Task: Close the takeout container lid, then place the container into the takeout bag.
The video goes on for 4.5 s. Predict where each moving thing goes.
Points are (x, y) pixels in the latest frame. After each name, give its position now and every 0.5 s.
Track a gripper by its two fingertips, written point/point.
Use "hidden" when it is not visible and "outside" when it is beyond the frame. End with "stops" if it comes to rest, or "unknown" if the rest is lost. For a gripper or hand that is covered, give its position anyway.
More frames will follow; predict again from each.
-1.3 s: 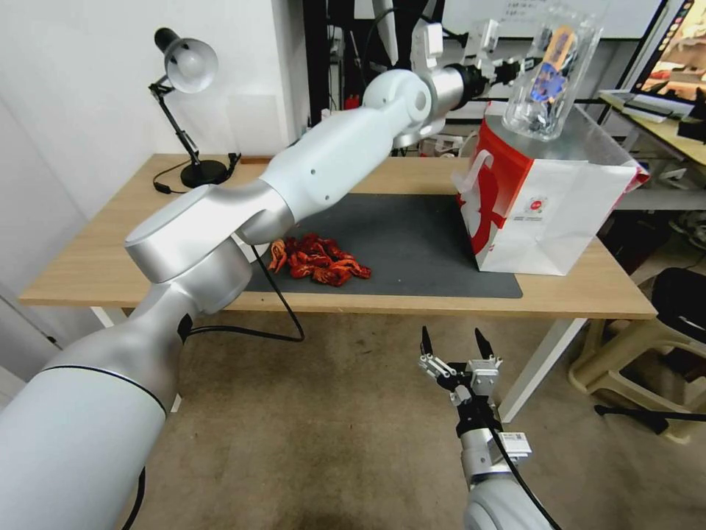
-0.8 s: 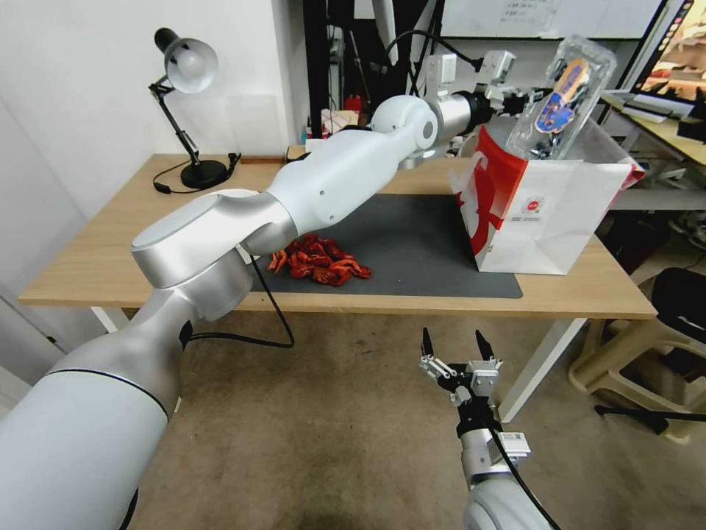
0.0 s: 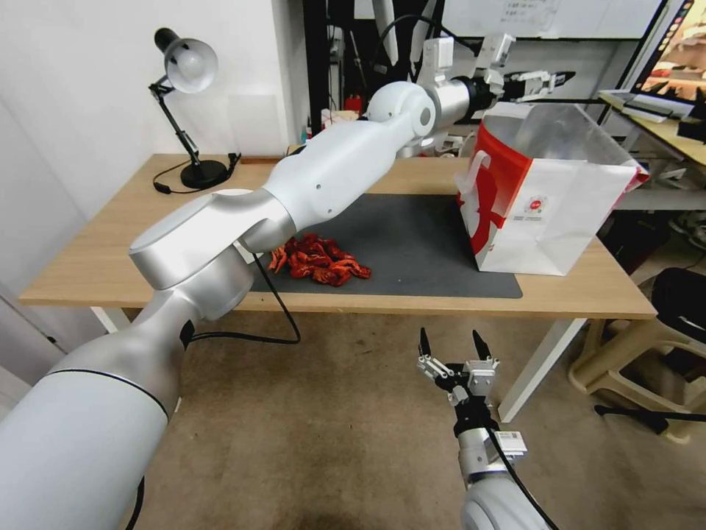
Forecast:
robot's left gripper: (539, 72)/(579, 71) (535, 49)/(595, 54) (449, 76)/(506, 93) (388, 96)/(446, 109) (320, 158)/(376, 170) (266, 211)/(322, 221) (242, 268)/(300, 273) (235, 317)/(293, 318) (227, 342)/(281, 340) (225, 332)/(279, 331)
robot's right gripper: (473, 332)/(423, 330) (471, 333)/(421, 331) (470, 335)/(420, 334) (474, 335)/(423, 334) (480, 334)/(428, 333) (487, 326)/(432, 325) (490, 326)/(435, 326) (495, 331)/(438, 330) stops

